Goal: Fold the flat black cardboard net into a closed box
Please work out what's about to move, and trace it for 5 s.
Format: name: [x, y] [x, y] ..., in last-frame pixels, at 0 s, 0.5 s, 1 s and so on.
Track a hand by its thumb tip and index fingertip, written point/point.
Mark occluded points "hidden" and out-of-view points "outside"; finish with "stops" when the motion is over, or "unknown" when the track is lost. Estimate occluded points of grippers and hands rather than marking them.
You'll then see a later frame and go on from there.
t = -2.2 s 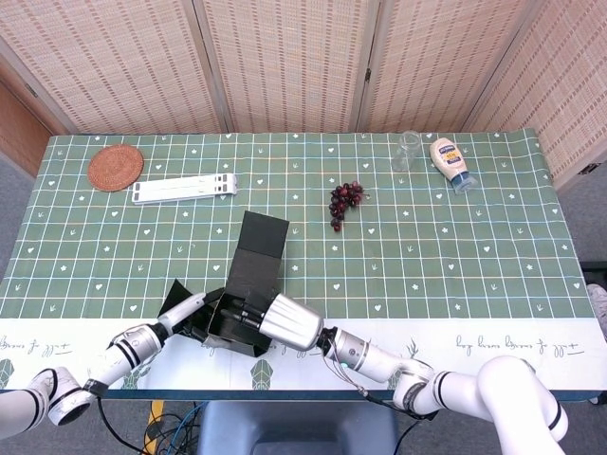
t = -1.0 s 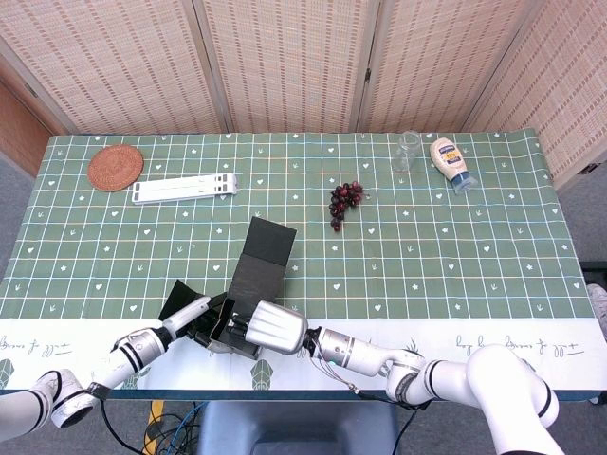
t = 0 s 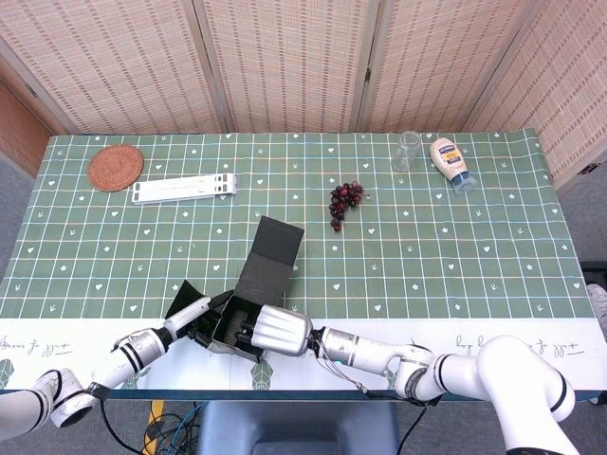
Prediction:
black cardboard box: [246, 300] [252, 300] [255, 299] [257, 295] [259, 293] [260, 293] [255, 291] [233, 283] [229, 285] [228, 285] [230, 279]
left hand: [233, 351]/[236, 291] [235, 349]/[241, 291] [236, 349]/[244, 290] [238, 347]/[245, 287] [234, 339]/[241, 279] [222, 332]/[227, 269] [214, 329]/[217, 263] [206, 328]/[208, 262] [205, 329]/[208, 263] [204, 328]/[206, 262] [194, 320]/[192, 253]
right hand: [260, 350]/[235, 336] [265, 352]/[243, 342] [268, 353]/[247, 344] [269, 345]/[238, 328] [283, 334]/[239, 304] [312, 332]/[269, 291] [318, 323]/[281, 275] [284, 306]/[252, 255] [283, 322]/[261, 264] [275, 327]/[262, 268] [266, 324]/[262, 267]

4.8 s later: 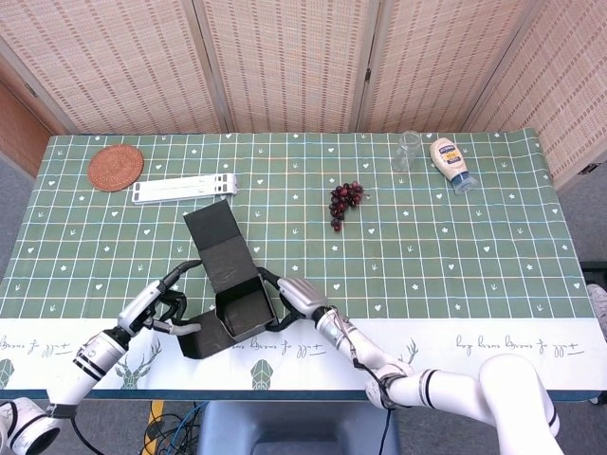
black cardboard box: [228, 285] [232, 270] [258, 242] [263, 234] [258, 240] [259, 242] [258, 248] [258, 258] [258, 269] stops
left hand: [201, 327]/[203, 262] [184, 309]/[175, 241] [172, 294]/[150, 227] [179, 297]/[161, 224] [203, 305]/[192, 225] [220, 305]/[213, 232] [227, 312]/[233, 250] [228, 321]/[240, 265] [234, 331]/[248, 279] [240, 336]/[254, 288] [242, 337]/[258, 296]
right hand: [266, 328]/[257, 269] [267, 318]/[268, 263] [281, 303]/[295, 245] [281, 300]/[300, 242] [273, 308]/[290, 250] [272, 312]/[288, 256] [274, 317]/[286, 260] [281, 321]/[286, 265] [283, 330]/[285, 276] stops

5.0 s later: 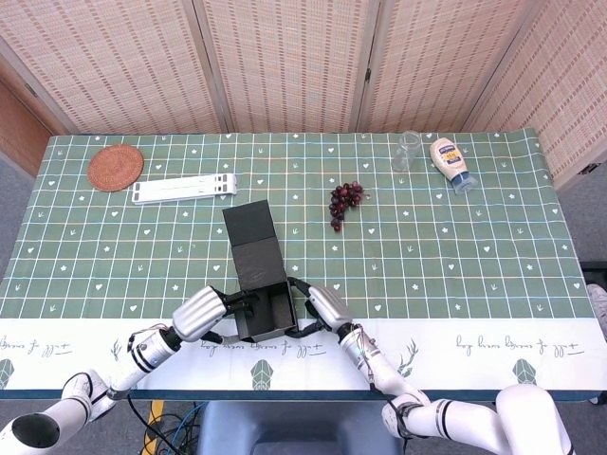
left hand: [242, 337]/[258, 296] [244, 339]/[257, 298] [246, 340]/[257, 301] [247, 341]/[257, 303] [248, 341]/[256, 303] [248, 341]/[256, 303] [251, 342]/[258, 304] [253, 343]/[259, 306] [252, 343]/[259, 309] [250, 343]/[256, 309] [244, 339]/[251, 303]

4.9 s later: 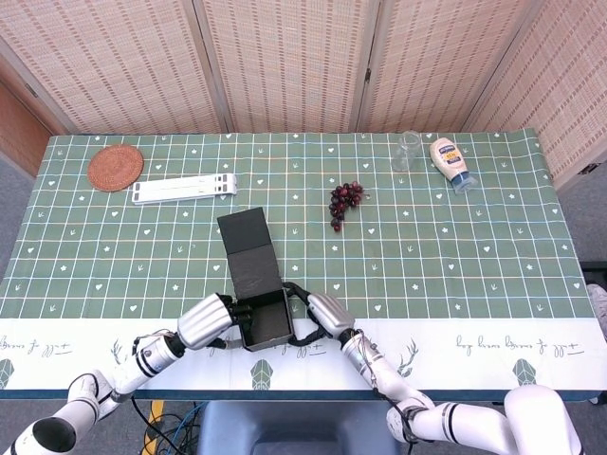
black cardboard box: [254, 280] [248, 278] [250, 277] [251, 271] [245, 266] [247, 266] [247, 266] [248, 265] [251, 259] stops
left hand: [247, 342]/[252, 308] [231, 327]/[245, 282] [220, 320]/[225, 265] [209, 315]/[206, 253] [206, 324]/[200, 260] [214, 340]/[208, 275] [236, 343]/[226, 281] [248, 334]/[229, 277] [245, 326]/[230, 269] [249, 325]/[230, 271] [248, 326]/[230, 275]
right hand: [288, 340]/[283, 284] [286, 337]/[282, 278] [286, 337]/[281, 277] [281, 333]/[278, 274] [285, 326]/[282, 262] [301, 320]/[298, 247] [315, 312]/[318, 236] [322, 311]/[325, 234] [326, 309]/[329, 233] [332, 304]/[337, 232] [334, 289]/[342, 225]

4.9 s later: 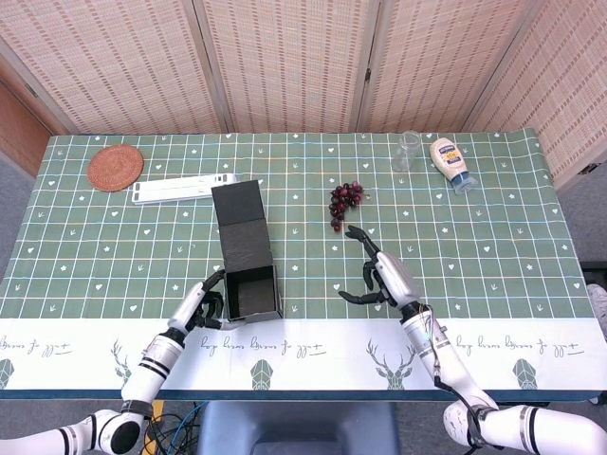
black cardboard box: [247, 252] [271, 269] [281, 294] [279, 302] [274, 295] [262, 292] [257, 294] [258, 294] [257, 290] [257, 286] [256, 282]
left hand: [246, 321]/[227, 272] [259, 347]/[246, 285] [265, 345]/[254, 286] [265, 332]/[257, 277] [257, 319]/[252, 267] [244, 315]/[237, 259] [234, 317]/[224, 257] [218, 317]/[202, 258] [208, 314]/[194, 256] [193, 307]/[181, 247] [184, 304]/[174, 244]
right hand: [339, 293]/[346, 227] [314, 275]/[325, 217] [287, 275]/[298, 210] [268, 282]/[275, 217] [264, 295]/[258, 229] [268, 300]/[254, 235] [267, 302]/[251, 245] [268, 311]/[250, 261] [273, 312]/[247, 270] stops

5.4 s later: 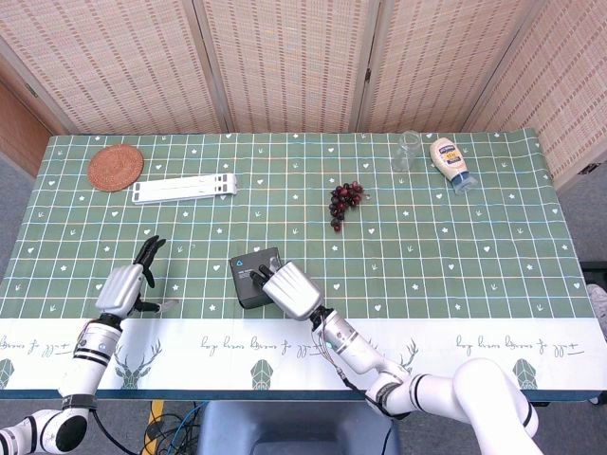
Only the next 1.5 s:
left hand: [178, 300]/[166, 241] [172, 295]/[158, 232] [129, 297]/[116, 230] [105, 319]/[91, 257]
right hand: [278, 308]/[250, 274] [285, 304]/[260, 266] [374, 284]/[357, 246] [466, 311]/[462, 270]

